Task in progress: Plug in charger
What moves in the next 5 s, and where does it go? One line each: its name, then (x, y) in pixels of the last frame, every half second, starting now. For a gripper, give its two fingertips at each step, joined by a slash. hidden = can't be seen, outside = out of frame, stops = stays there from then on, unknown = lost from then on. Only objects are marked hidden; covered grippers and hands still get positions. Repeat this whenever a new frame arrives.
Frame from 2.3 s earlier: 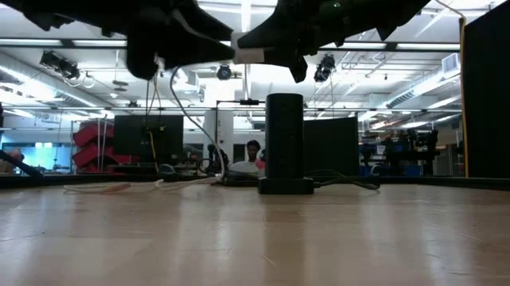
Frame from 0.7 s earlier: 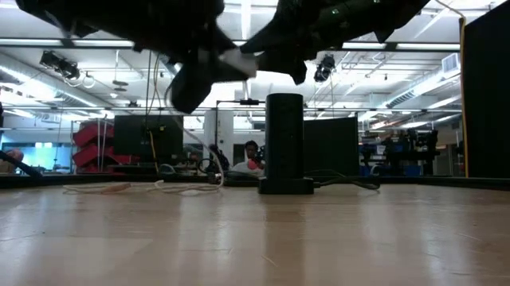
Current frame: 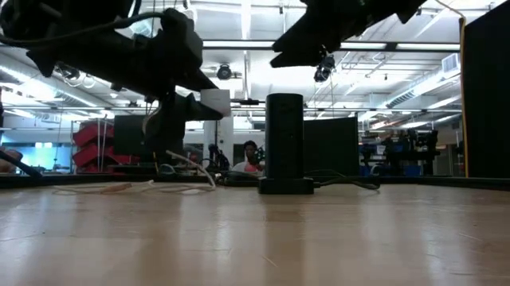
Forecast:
white charger block: (215, 103) (231, 109) (235, 112) (234, 112) (229, 111) (231, 108) (232, 106) (235, 105) (236, 104) (236, 104) (232, 108)
black power strip tower: (285, 145) (285, 145) (280, 145) (278, 144) (279, 143) (280, 142) (281, 141) (281, 139) (281, 134) (277, 134) (270, 137)
robot's left gripper: (220, 97)/(220, 114) (237, 103)/(236, 120) (241, 107)/(240, 123) (241, 108)/(240, 123) (234, 106)/(233, 122) (242, 99)/(241, 115) (238, 100)/(237, 116) (241, 100)/(240, 117) (241, 100)/(240, 116) (244, 96)/(243, 112) (240, 101)/(240, 117)
robot's right gripper: (274, 49)/(273, 63) (300, 70)/(298, 84) (293, 115)/(293, 124) (274, 116)/(269, 129) (272, 111)/(268, 124) (272, 110)/(268, 124) (273, 107)/(269, 123) (273, 104)/(268, 120) (274, 96)/(268, 114) (271, 95)/(266, 113) (261, 99)/(259, 117)

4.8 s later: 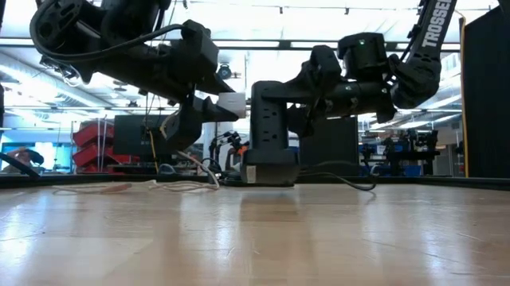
white charger block: (232, 106) (233, 110) (236, 106) (236, 100) (237, 103) (239, 114) stops
black power strip tower: (269, 135) (271, 139) (269, 135) (268, 130) (269, 135) (272, 144) stops
robot's left gripper: (240, 98)/(240, 114) (242, 102)/(240, 118) (245, 97)/(244, 113) (243, 87)/(246, 109) (241, 74)/(246, 92) (217, 69)/(220, 73) (217, 70)/(220, 72) (215, 61)/(218, 62) (218, 67)/(219, 67) (183, 35)/(183, 35) (159, 49)/(159, 49)
robot's right gripper: (261, 95)/(259, 113) (261, 101)/(260, 119) (260, 96)/(258, 114) (260, 90)/(257, 107) (263, 102)/(259, 111) (266, 118)/(263, 124) (267, 114)/(264, 130) (272, 90)/(266, 108) (299, 58)/(293, 71) (341, 54)/(340, 54) (376, 62)/(376, 62)

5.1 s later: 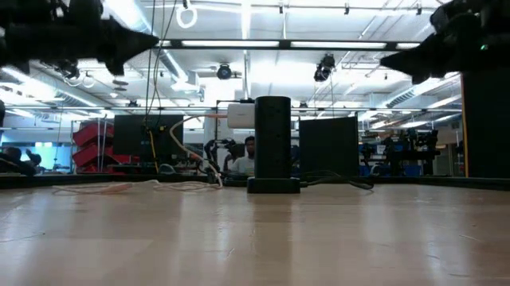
robot's left gripper: (159, 42)/(159, 42) (151, 37)/(151, 37) (138, 52)/(138, 52) (142, 74)/(142, 74) (140, 83)/(140, 83) (139, 89)/(139, 89) (141, 89)/(141, 89) (146, 80)/(146, 80) (174, 85)/(174, 85) (187, 88)/(187, 88) (204, 79)/(203, 78)
robot's right gripper: (380, 61)/(380, 61) (399, 48)/(399, 48) (395, 62)/(395, 62) (392, 77)/(392, 77) (390, 89)/(390, 89) (390, 89)/(390, 89) (389, 81)/(389, 81) (382, 65)/(382, 65) (352, 69)/(351, 69) (300, 88)/(300, 89) (291, 86)/(290, 93)

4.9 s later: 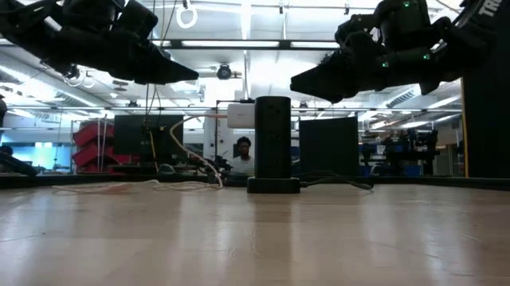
white charger block: (241, 116) (240, 115) (237, 114) (236, 113) (231, 104) (228, 101) (227, 99) (223, 98) (219, 98) (219, 95) (223, 89)
black power strip tower: (273, 145) (272, 145) (269, 145) (267, 144) (261, 135) (258, 131) (259, 129) (276, 124) (305, 117) (332, 124) (344, 142)
pale pink charging cable: (174, 168) (173, 168) (171, 167) (171, 166) (167, 164) (163, 164) (161, 163) (158, 163) stops
robot's left gripper: (199, 76)/(199, 76) (229, 87)/(225, 90) (233, 99)/(228, 109) (235, 98)/(231, 110) (232, 89)/(229, 108) (237, 92)/(234, 112) (236, 96)/(235, 111) (234, 95)/(233, 110) (230, 89)/(230, 103) (232, 90)/(232, 103) (235, 85)/(235, 97)
robot's right gripper: (291, 82)/(291, 87) (277, 102)/(278, 111) (261, 117)/(263, 125) (258, 122)/(260, 129) (253, 109)/(256, 121) (249, 100)/(251, 115) (248, 99)/(250, 115) (253, 105)/(254, 120) (276, 109)/(279, 118) (328, 95)/(329, 103) (331, 125)/(333, 131)

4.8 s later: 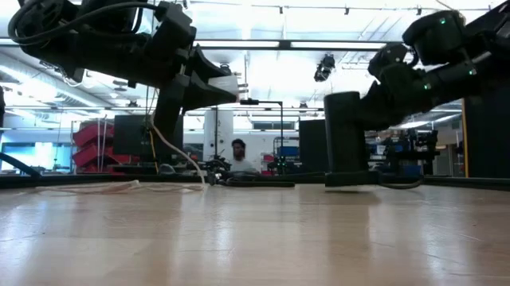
white charger block: (223, 89) (223, 90) (230, 81) (236, 74) (240, 72) (241, 72) (243, 77) (244, 84) (245, 88) stops
pale pink charging cable: (158, 160) (158, 160) (160, 157) (163, 154) (164, 153) (165, 154) (166, 155) (167, 157) (169, 157) (169, 157) (164, 159)
robot's left gripper: (235, 84)/(235, 97) (235, 85)/(235, 98) (236, 81)/(236, 94) (250, 66)/(250, 80) (251, 65)/(251, 79) (254, 63)/(253, 77) (241, 59)/(241, 85) (236, 77)/(235, 95) (228, 84)/(227, 100) (223, 83)/(223, 97) (224, 89)/(223, 102)
robot's right gripper: (334, 120)/(334, 125) (330, 109)/(333, 123) (326, 63)/(328, 82) (261, 59)/(269, 79) (234, 62)/(243, 86) (237, 68)/(239, 76) (238, 73)/(240, 80) (240, 80)/(241, 87) stops

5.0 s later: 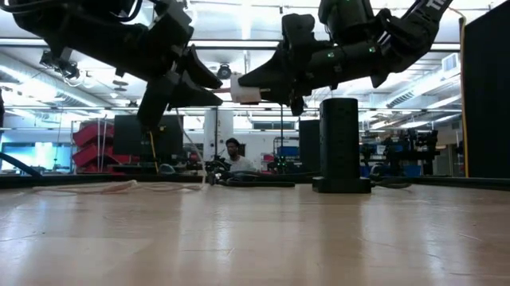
white charger block: (245, 88) (245, 88) (245, 87) (244, 86) (252, 86) (267, 87) (290, 96) (325, 138) (327, 172) (328, 181) (330, 183)
pale pink charging cable: (164, 159) (164, 159) (164, 159) (164, 159) (160, 163) (152, 171) (145, 177) (146, 181) (147, 183) stops
robot's left gripper: (224, 89)/(223, 102) (228, 86)/(228, 92) (228, 91)/(228, 93) (228, 90)/(228, 92) (213, 105)/(213, 105) (205, 138)/(205, 138) (202, 153)/(202, 153) (206, 175)/(206, 175) (211, 174)/(211, 174) (210, 175)/(210, 175) (215, 167)/(211, 171)
robot's right gripper: (240, 84)/(242, 90) (240, 83)/(242, 90) (240, 82)/(242, 89) (240, 81)/(242, 88) (246, 81)/(247, 88) (252, 67)/(252, 73) (284, 89)/(284, 94) (323, 132)/(323, 135) (321, 185)/(321, 187) (320, 168)/(318, 178) (318, 82)/(311, 108)

